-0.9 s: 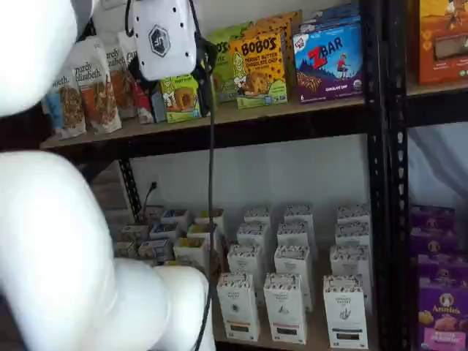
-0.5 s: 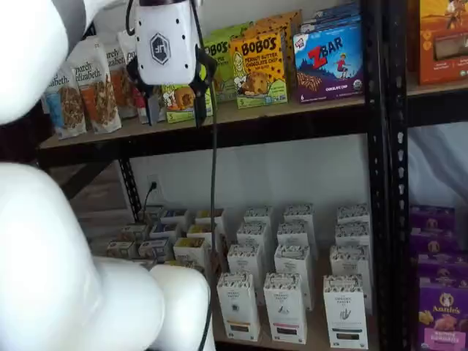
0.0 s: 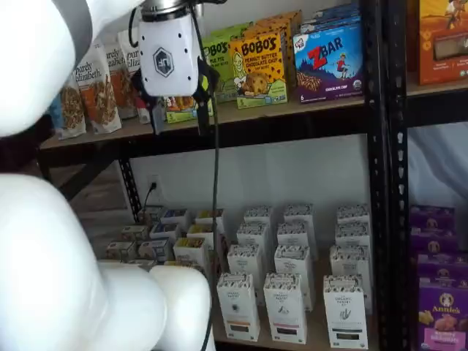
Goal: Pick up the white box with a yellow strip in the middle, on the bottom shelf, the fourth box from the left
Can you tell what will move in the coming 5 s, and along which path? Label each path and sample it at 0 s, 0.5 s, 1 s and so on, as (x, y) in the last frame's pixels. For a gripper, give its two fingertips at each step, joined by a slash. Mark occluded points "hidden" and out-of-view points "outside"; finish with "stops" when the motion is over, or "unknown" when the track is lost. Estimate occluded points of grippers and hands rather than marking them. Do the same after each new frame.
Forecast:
gripper: (160, 123)/(202, 125) (169, 135)/(209, 135) (171, 145)/(210, 146) (175, 161)/(212, 161) (180, 177)/(216, 176) (181, 184)/(215, 183) (185, 202)/(217, 201) (193, 217)/(224, 215) (193, 232)/(223, 233) (198, 244)/(227, 244) (204, 257)/(231, 257)

